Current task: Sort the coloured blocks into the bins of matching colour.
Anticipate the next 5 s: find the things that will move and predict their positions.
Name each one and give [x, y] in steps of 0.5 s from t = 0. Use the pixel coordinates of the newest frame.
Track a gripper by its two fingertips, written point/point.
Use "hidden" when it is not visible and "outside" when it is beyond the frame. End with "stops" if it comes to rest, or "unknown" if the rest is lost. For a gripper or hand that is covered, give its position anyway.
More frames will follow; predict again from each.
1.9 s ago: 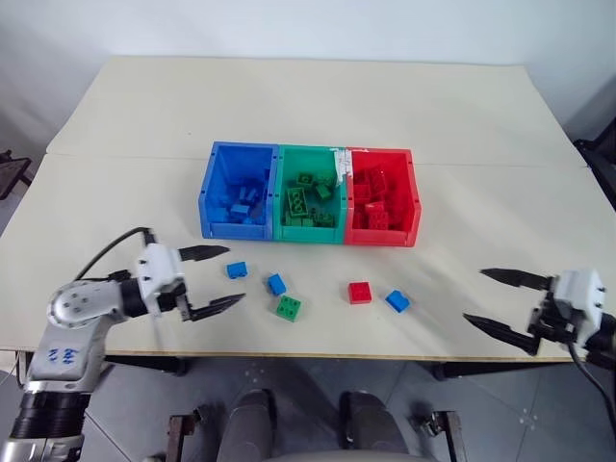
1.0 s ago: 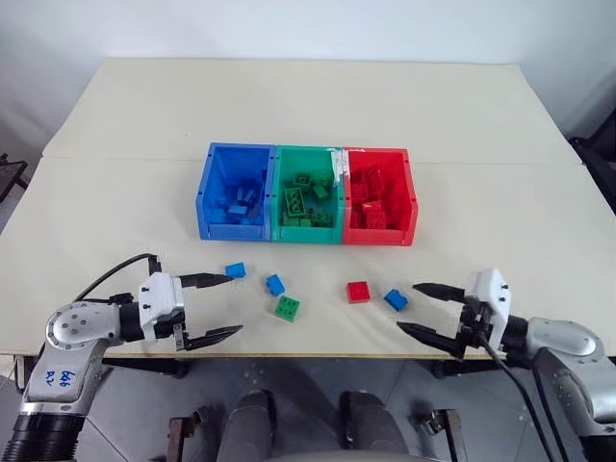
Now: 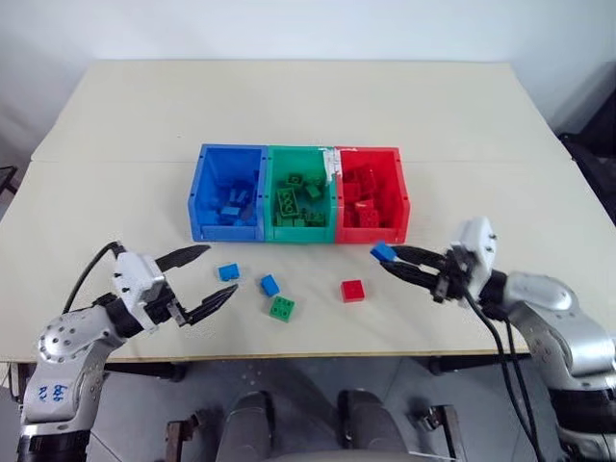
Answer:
blue block: [383, 253] [268, 195] [226, 189] [225, 196] [225, 196] [226, 196] [229, 195] [229, 195] [229, 194] [226, 197] [220, 199]
red block: [352, 291] [345, 291] [347, 293] [349, 293] [349, 293] [349, 293] [354, 270] [358, 232] [362, 193] [357, 185] [351, 186]
left gripper: [211, 246]/[239, 285] [154, 253]/[195, 284] [153, 257]/[195, 287] [184, 257]/[217, 292] [198, 266]/[223, 307] [212, 275]/[230, 321] [208, 279]/[225, 324] [210, 268]/[228, 312] [211, 256]/[231, 299] [260, 254]/[271, 300] [231, 254]/[246, 297]
right gripper: [387, 247]/[379, 263] [276, 190]/[268, 207] [243, 174]/[228, 205] [288, 196]/[274, 240] [317, 227]/[310, 272] [346, 258]/[345, 304] [352, 253]/[350, 294] [367, 218]/[354, 255] [381, 184]/[357, 216] [459, 262]/[436, 301] [388, 258]/[379, 304]

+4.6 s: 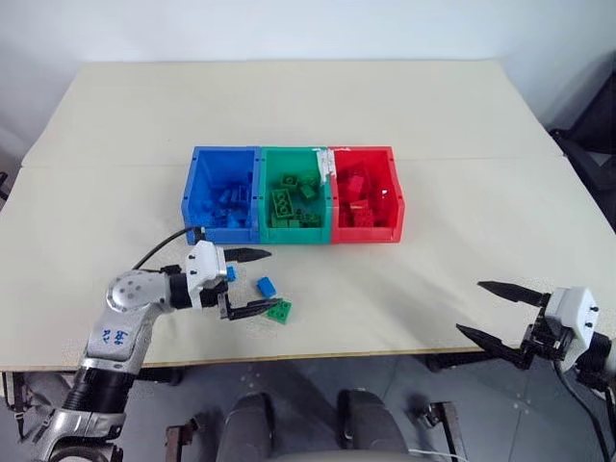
green block: [278, 311] [274, 314] [274, 315] [276, 313] [278, 312] [279, 311] [284, 307] [293, 229] [297, 202] [303, 201] [309, 200]
blue block: [266, 287] [260, 290] [261, 292] [263, 290] [265, 289] [268, 290] [263, 302] [266, 301] [267, 302] [264, 302] [262, 303]
left gripper: [272, 254]/[281, 300] [220, 254]/[238, 296] [196, 304]/[214, 350] [234, 299]/[240, 347] [272, 294]/[267, 343] [290, 286]/[284, 331] [288, 297]/[287, 318] [287, 220]/[299, 243] [249, 218]/[266, 244] [203, 245]/[220, 277] [156, 271]/[174, 311]
right gripper: [477, 283]/[455, 324] [366, 251]/[360, 298] [287, 287]/[282, 331] [355, 289]/[350, 337] [423, 290]/[419, 343] [428, 286]/[421, 345] [422, 280]/[415, 339] [429, 251]/[409, 304] [426, 247]/[407, 298] [412, 255]/[401, 308] [398, 264]/[395, 318]

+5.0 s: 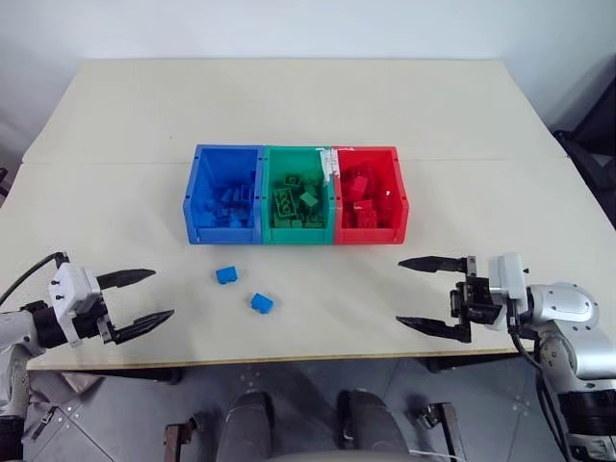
blue block: [262, 303] [261, 301] [260, 300] [257, 301] [237, 228] [230, 200] [225, 201] [226, 201] [224, 202] [225, 201] [230, 200]
blue block: [226, 275] hidden hidden hidden hidden [228, 275] [223, 276] [224, 275] [223, 276] [226, 272] [222, 185]
left gripper: [156, 271]/[174, 311] [194, 277]/[206, 309] [236, 286]/[240, 309] [268, 295]/[265, 312] [242, 218]/[251, 234] [223, 168]/[247, 196] [150, 225]/[176, 263] [145, 266]/[168, 306] [202, 261]/[217, 294] [219, 268]/[225, 281] [212, 187]/[223, 199]
right gripper: [398, 264]/[395, 318] [406, 265]/[400, 319] [417, 271]/[408, 326] [416, 271]/[405, 327] [407, 235]/[388, 286] [402, 215]/[377, 264] [385, 244]/[376, 299] [379, 259]/[378, 315] [388, 261]/[384, 315] [390, 258]/[383, 313] [398, 224]/[373, 271]

